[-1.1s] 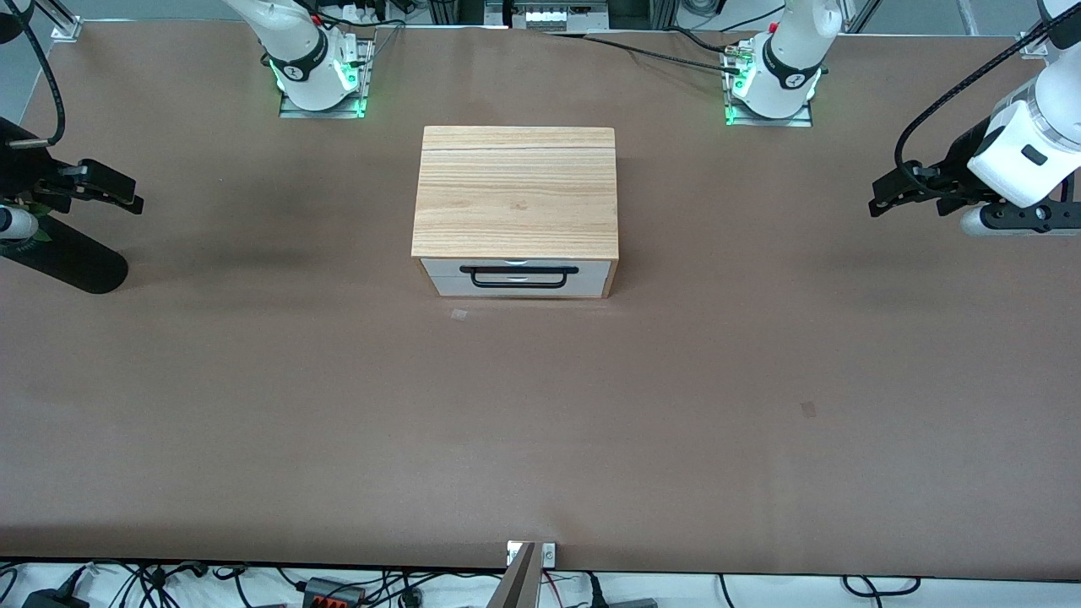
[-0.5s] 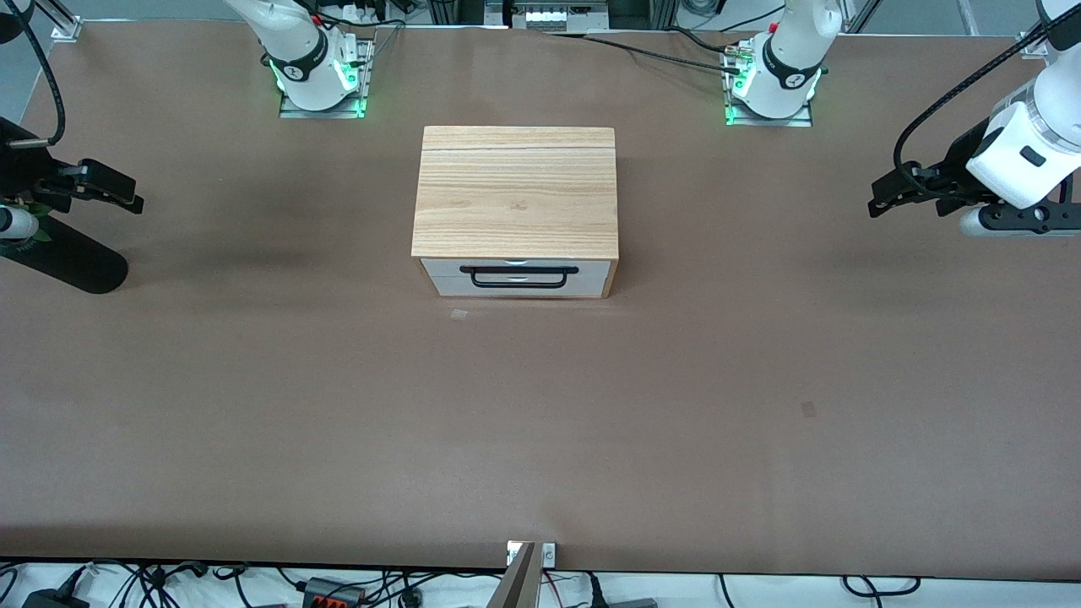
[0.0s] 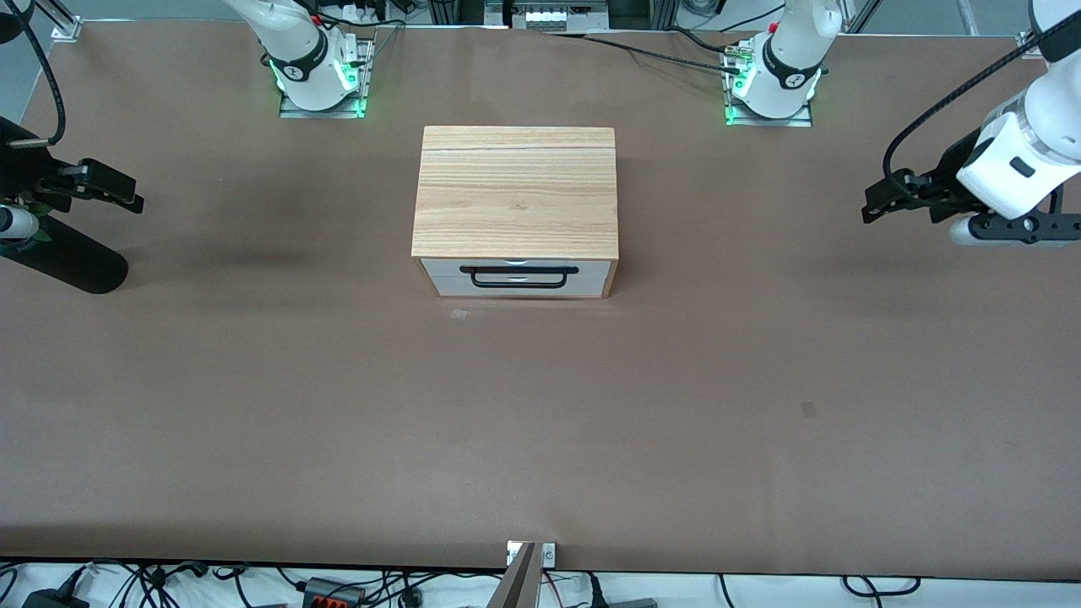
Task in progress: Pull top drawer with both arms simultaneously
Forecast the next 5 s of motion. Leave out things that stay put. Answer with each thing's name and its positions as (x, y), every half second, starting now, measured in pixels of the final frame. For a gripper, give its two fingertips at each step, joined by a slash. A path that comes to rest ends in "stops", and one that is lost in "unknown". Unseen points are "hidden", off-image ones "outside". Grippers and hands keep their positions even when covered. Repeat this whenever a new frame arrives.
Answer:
robot's left gripper: (865, 217)/(928, 218) (779, 243)/(825, 248) (684, 285)/(708, 295) (615, 289)/(621, 306) (562, 275)/(565, 290) (551, 280)/(550, 291) stops
robot's right gripper: (71, 205)/(137, 206) (74, 204)/(139, 205) (152, 217)/(208, 213) (294, 238)/(323, 229) (394, 270)/(408, 258) (445, 273)/(448, 262) (467, 271)/(468, 261) (472, 283)/(475, 271) (485, 279)/(487, 274) stops

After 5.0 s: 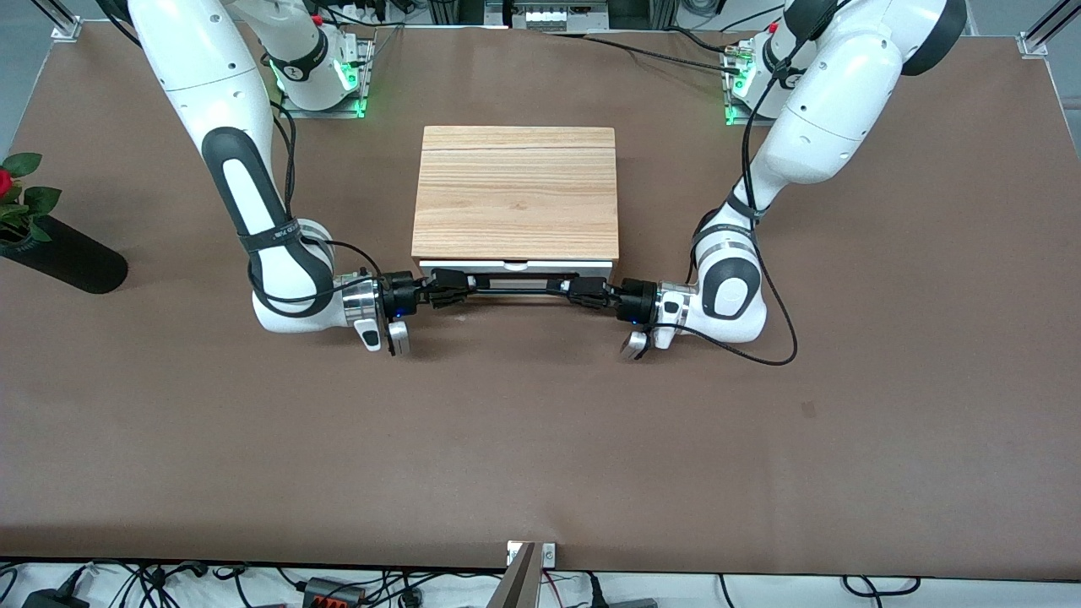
white-fronted wooden drawer with black handle: (515, 274) (519, 286) (519, 290) stops
robot's left gripper: (546, 286)/(546, 289) (551, 309)/(551, 312) (552, 324)/(552, 327) (557, 327)/(557, 332) (580, 341)/(579, 357) (637, 367)/(645, 395) (708, 355)/(728, 391) (790, 321)/(829, 361) (870, 283)/(931, 305) (889, 249)/(956, 257) (876, 209)/(940, 215)
robot's right gripper: (486, 285)/(487, 281) (491, 310)/(492, 306) (491, 324)/(492, 321) (483, 334)/(485, 329) (466, 345)/(471, 336) (392, 352)/(413, 338) (263, 348)/(302, 329) (126, 273)/(181, 252) (61, 208)/(127, 205) (98, 203)/(158, 204) (53, 187)/(114, 194)

